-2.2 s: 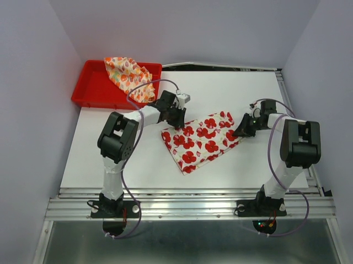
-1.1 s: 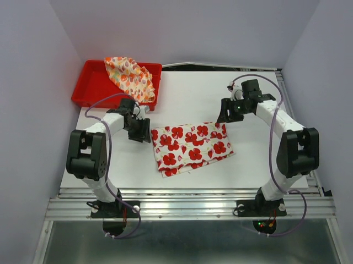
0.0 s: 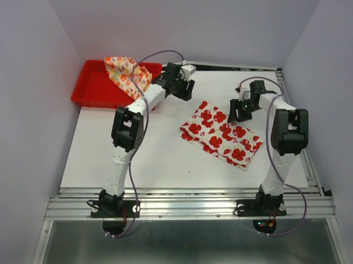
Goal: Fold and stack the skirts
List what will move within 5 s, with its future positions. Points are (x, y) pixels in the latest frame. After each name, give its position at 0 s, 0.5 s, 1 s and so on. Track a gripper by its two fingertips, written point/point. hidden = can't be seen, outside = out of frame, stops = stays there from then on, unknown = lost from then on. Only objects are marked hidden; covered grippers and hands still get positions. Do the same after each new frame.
white skirt with red poppies: (221, 135) (215, 144) (212, 148) (214, 147) (215, 147) (215, 147) (215, 147) (215, 148) (212, 148) (209, 144) (205, 140)
robot's left gripper: (183, 94)/(191, 98) (170, 132)/(175, 133) (175, 139)/(177, 139) (181, 126)/(181, 126) (180, 128)/(180, 128) (182, 125)/(183, 125) (182, 126)/(182, 126) (182, 125)/(182, 125) (177, 114)/(178, 114) (179, 124)/(179, 124) (177, 120)/(177, 120)
robot's right gripper: (228, 122)/(237, 121) (225, 136)/(232, 136) (227, 140)/(235, 141) (220, 116)/(224, 116) (193, 123)/(198, 123) (189, 124)/(194, 124) (188, 128)/(190, 128) (185, 130)/(185, 130) (182, 130)/(182, 130) (182, 130)/(182, 130) (195, 114)/(199, 114)

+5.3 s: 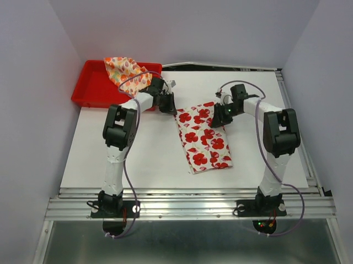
robot's left gripper: (176, 113)/(176, 113) (176, 114)/(177, 114) (182, 139)/(182, 139) (183, 129)/(183, 129) (180, 132)/(180, 132) (181, 130)/(181, 130) (181, 130)/(181, 130) (181, 130)/(181, 130) (181, 130)/(181, 130) (182, 135)/(182, 135) (181, 135)/(181, 135)
robot's right gripper: (210, 127)/(213, 126) (203, 136)/(205, 137) (203, 137)/(205, 137) (203, 137)/(205, 138) (204, 136)/(208, 137) (214, 144)/(221, 133) (212, 171)/(214, 159) (204, 168)/(206, 158) (200, 167)/(200, 167) (196, 167)/(196, 167) (200, 150)/(200, 150)

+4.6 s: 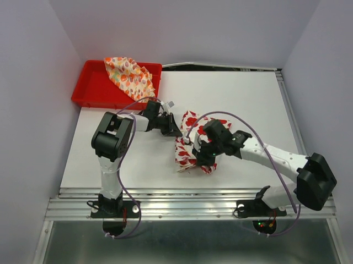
white skirt with red poppies: (200, 141) (199, 134) (200, 133) (199, 134) (197, 135) (197, 135) (199, 131) (199, 128) (199, 125) stops
robot's left gripper: (181, 135)/(181, 135) (181, 135)/(181, 135) (180, 135)/(180, 135) (180, 135)/(180, 135) (180, 128)/(180, 128) stops
robot's right gripper: (197, 164)/(197, 164) (200, 146)/(200, 146) (204, 138)/(204, 138) (203, 142)/(203, 142) (203, 142)/(203, 142) (203, 143)/(203, 143) (201, 131)/(201, 131) (202, 120)/(202, 120) (207, 115)/(207, 115) (205, 113)/(205, 113) (198, 107)/(205, 96)

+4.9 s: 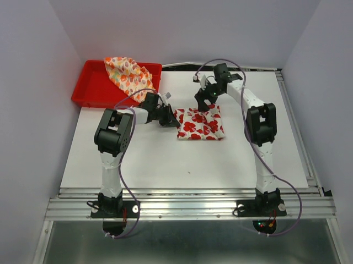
white skirt with red poppies: (199, 123) (199, 123) (199, 123) (199, 121) (198, 116) (196, 113) (193, 118) (193, 130) (195, 128) (196, 125) (198, 124)
robot's left gripper: (179, 125)/(179, 125) (179, 125)/(179, 125) (179, 125)/(179, 125) (179, 125)/(179, 125) (179, 123)/(179, 123) (179, 123)/(179, 123) (168, 125)/(168, 125) (176, 118)/(178, 119) (182, 129)/(182, 129) (183, 126)/(183, 126) (182, 124)/(184, 125)
robot's right gripper: (199, 110)/(205, 99) (213, 100)/(221, 91) (209, 129)/(215, 123) (209, 123)/(209, 123) (206, 109)/(206, 109) (201, 112)/(201, 112) (202, 118)/(202, 118) (203, 133)/(203, 133) (204, 131)/(204, 131) (212, 119)/(212, 119) (213, 121)/(216, 121)

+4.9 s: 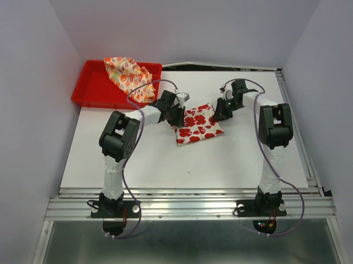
white skirt with red poppies: (196, 125) (206, 120) (206, 120) (206, 121) (230, 103) (245, 91) (252, 87) stops
robot's left gripper: (183, 125)/(183, 125) (169, 103)/(183, 110) (138, 79)/(157, 85) (125, 100)/(143, 103) (125, 103)/(142, 105) (127, 104)/(143, 106) (124, 96)/(141, 98) (114, 69)/(131, 70) (124, 78)/(138, 75) (128, 87)/(141, 84) (138, 89)/(141, 88)
robot's right gripper: (214, 121)/(215, 122) (213, 111)/(226, 113) (214, 104)/(231, 102) (203, 130)/(219, 126) (224, 111)/(239, 111) (247, 96)/(262, 95) (245, 92)/(260, 91) (248, 87)/(265, 87) (241, 117)/(256, 119) (239, 121)/(254, 123) (240, 117)/(255, 118)

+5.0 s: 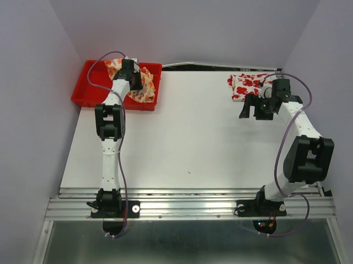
orange floral skirt: (131, 80) (133, 79) (135, 72) (159, 92) (169, 116) (170, 131) (174, 136) (175, 136) (176, 135) (177, 126) (182, 130)
robot's left gripper: (138, 89)/(141, 88) (136, 87)/(136, 87) (131, 43)/(131, 43) (163, 49)/(163, 49) (190, 126)/(190, 126) (205, 163)/(205, 164) (176, 97)/(185, 113) (128, 106)/(142, 112) (139, 112)/(149, 114) (143, 107)/(143, 107) (131, 108)/(131, 108)
robot's right gripper: (240, 117)/(255, 118) (240, 115)/(256, 116) (241, 112)/(256, 114) (240, 110)/(256, 110) (241, 114)/(256, 114) (241, 123)/(257, 123) (231, 129)/(242, 131) (198, 130)/(207, 130) (200, 131)/(201, 131) (209, 115)/(209, 115) (227, 115)/(227, 115)

